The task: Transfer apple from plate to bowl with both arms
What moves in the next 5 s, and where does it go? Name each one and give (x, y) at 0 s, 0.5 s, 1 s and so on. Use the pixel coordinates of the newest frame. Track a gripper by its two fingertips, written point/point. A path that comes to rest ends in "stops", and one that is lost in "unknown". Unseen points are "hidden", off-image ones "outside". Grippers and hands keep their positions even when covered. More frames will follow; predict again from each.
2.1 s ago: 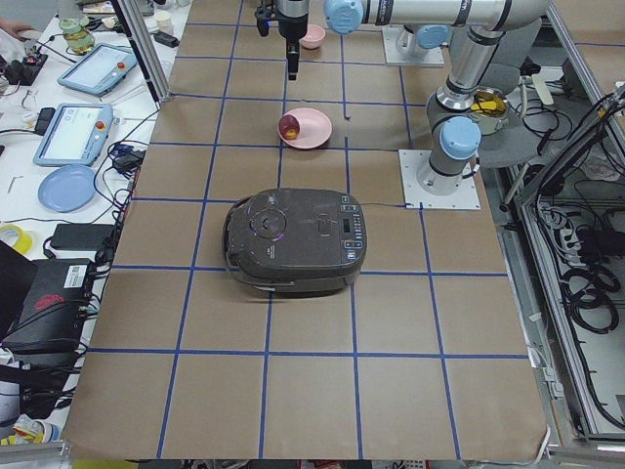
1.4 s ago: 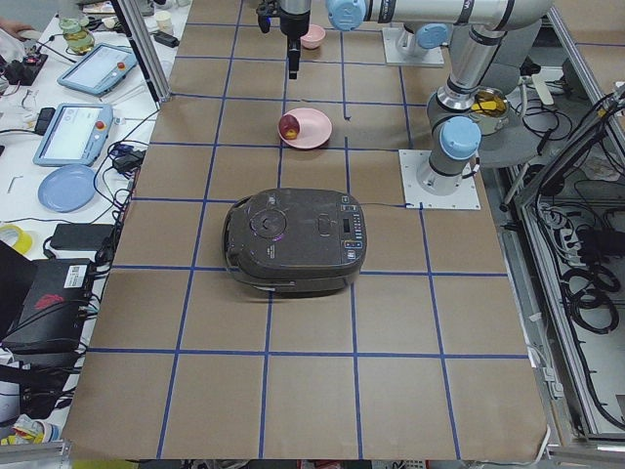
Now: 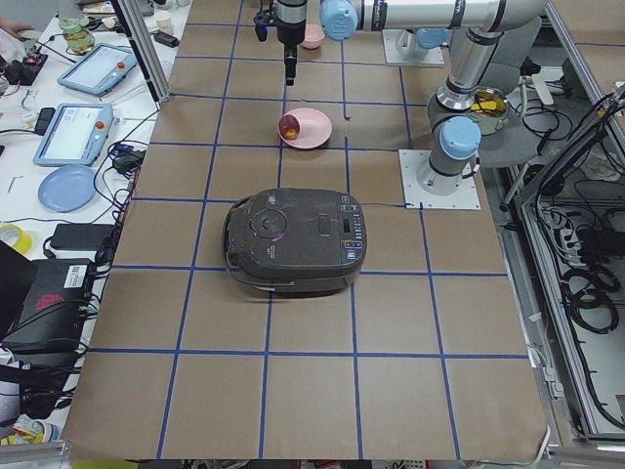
red apple: (289, 127) (289, 127) (289, 127) (289, 127) (286, 119) (282, 111) (282, 101) (286, 88) (289, 81) stops
robot's left gripper: (290, 87)/(290, 68) (291, 93)/(290, 74) (289, 110)/(286, 92) (294, 130)/(290, 112) (296, 137)/(292, 122) (290, 130)/(287, 118) (288, 110)/(287, 98) (294, 98)/(292, 84) stops
robot's right gripper: outside outside outside outside (300, 5)/outside (309, 24)/(308, 13) (311, 37)/(310, 29) (310, 35)/(310, 34) (305, 45)/(305, 44) (304, 60)/(304, 59) (307, 69)/(307, 68)

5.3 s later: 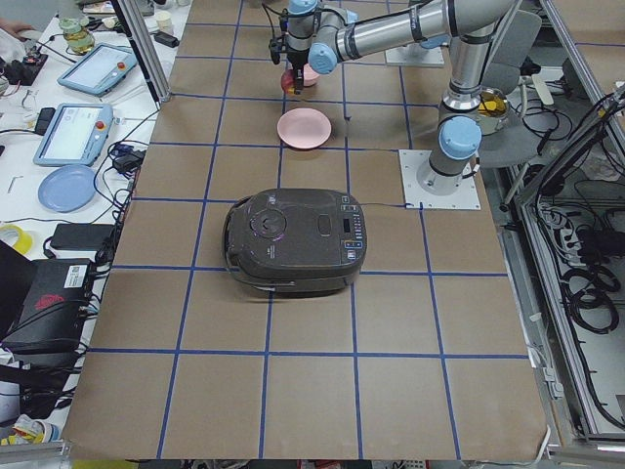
red apple: (291, 82) (295, 75) (299, 69) (303, 62) (305, 69) stops
robot's left gripper: (298, 95)/(296, 82) (301, 89)/(298, 75) (304, 70)/(301, 57) (309, 73)/(306, 60) (311, 77)/(307, 61) (300, 74)/(297, 56) (291, 87)/(289, 68) (290, 89)/(290, 71) (293, 77)/(292, 59) (290, 82)/(290, 64) (290, 83)/(290, 64)
robot's right gripper: (304, 66)/(305, 59) (302, 33)/(303, 19) outside outside outside outside stops

